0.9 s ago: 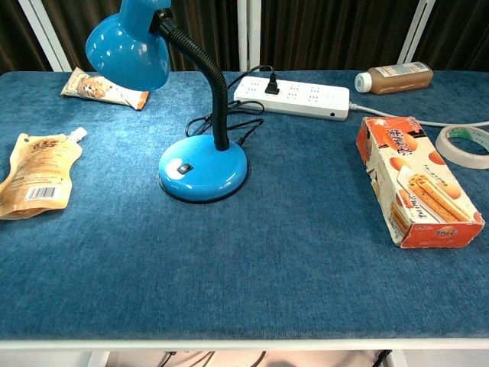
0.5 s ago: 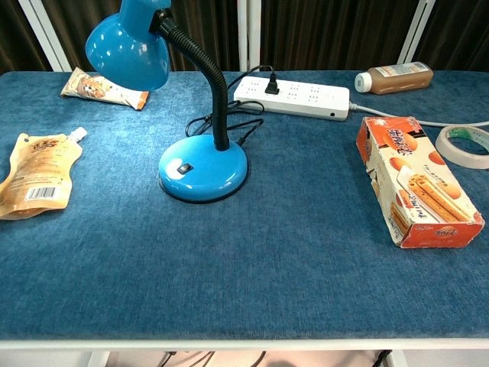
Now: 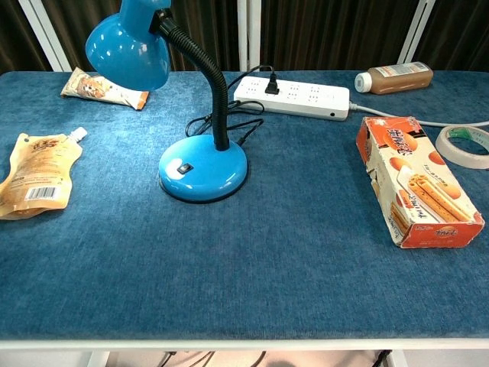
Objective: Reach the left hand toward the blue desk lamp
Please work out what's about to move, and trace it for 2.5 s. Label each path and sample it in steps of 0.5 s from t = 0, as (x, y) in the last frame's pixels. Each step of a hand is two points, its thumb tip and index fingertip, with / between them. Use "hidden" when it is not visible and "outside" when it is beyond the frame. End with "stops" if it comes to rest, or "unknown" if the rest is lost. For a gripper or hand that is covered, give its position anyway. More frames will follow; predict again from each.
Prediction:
left robot hand: outside (117, 221)/(180, 125) (133, 223)/(192, 138) (142, 230)/(199, 149) (145, 233)/(202, 154) (144, 228)/(201, 149)

